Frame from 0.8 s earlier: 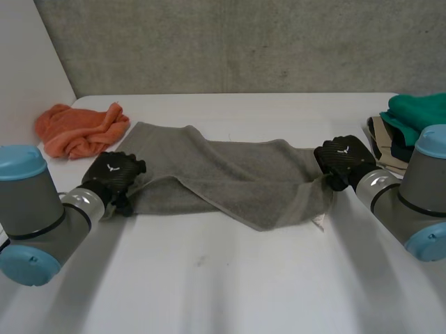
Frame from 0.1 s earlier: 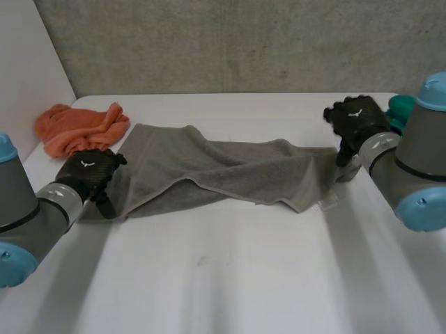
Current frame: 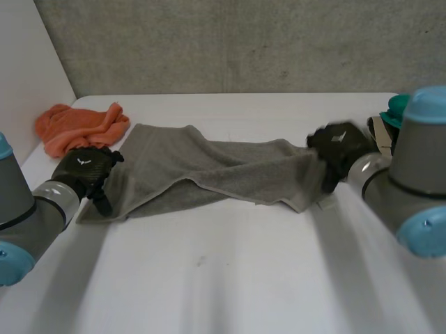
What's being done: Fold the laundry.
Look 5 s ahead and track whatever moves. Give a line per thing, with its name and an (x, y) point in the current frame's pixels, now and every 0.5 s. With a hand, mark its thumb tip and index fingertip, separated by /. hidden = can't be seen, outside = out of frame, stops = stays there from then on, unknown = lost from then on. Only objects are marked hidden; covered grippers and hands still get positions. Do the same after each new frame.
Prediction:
grey towel: (208, 174) (208, 174) (229, 139) (250, 154) (234, 127) (235, 143) (201, 147) (193, 187) (187, 201) (204, 162) (203, 207)
left robot hand: (107, 213)/(123, 160) (105, 211)/(121, 156) (107, 226)/(123, 172) (121, 222)/(134, 171) (168, 227)/(179, 173) (201, 193)/(207, 171) (135, 137)/(141, 116) (130, 182)/(141, 162) (113, 215)/(122, 190) (88, 170)/(101, 145) (111, 210)/(124, 180)
right robot hand: (326, 190)/(310, 143) (293, 202)/(286, 183) (309, 88)/(297, 65) (316, 50)/(301, 25) (264, 11)/(253, 4) (231, 17)/(224, 9) (284, 111)/(275, 96) (290, 171)/(282, 155) (284, 183)/(276, 165) (334, 116)/(325, 98) (320, 156)/(312, 140)

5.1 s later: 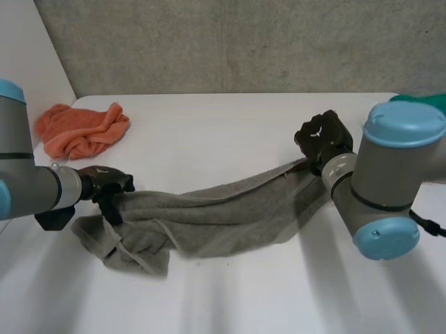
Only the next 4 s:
grey towel: (202, 221) (202, 223) (209, 63) (212, 112) (218, 142) (223, 148) (231, 200) (227, 162) (222, 124)
left robot hand: (118, 223)/(131, 192) (97, 221)/(102, 206) outside (106, 138)/(111, 127) (104, 167)/(111, 155) (104, 184)/(111, 173) (86, 244)/(103, 228) (97, 193)/(108, 179) (107, 143)/(112, 131)
right robot hand: (314, 170)/(306, 155) (309, 176)/(300, 161) outside (316, 136)/(310, 122) (326, 167)/(320, 156) (341, 181)/(334, 170) (383, 228)/(362, 216) (367, 182)/(354, 169) (351, 136)/(346, 122)

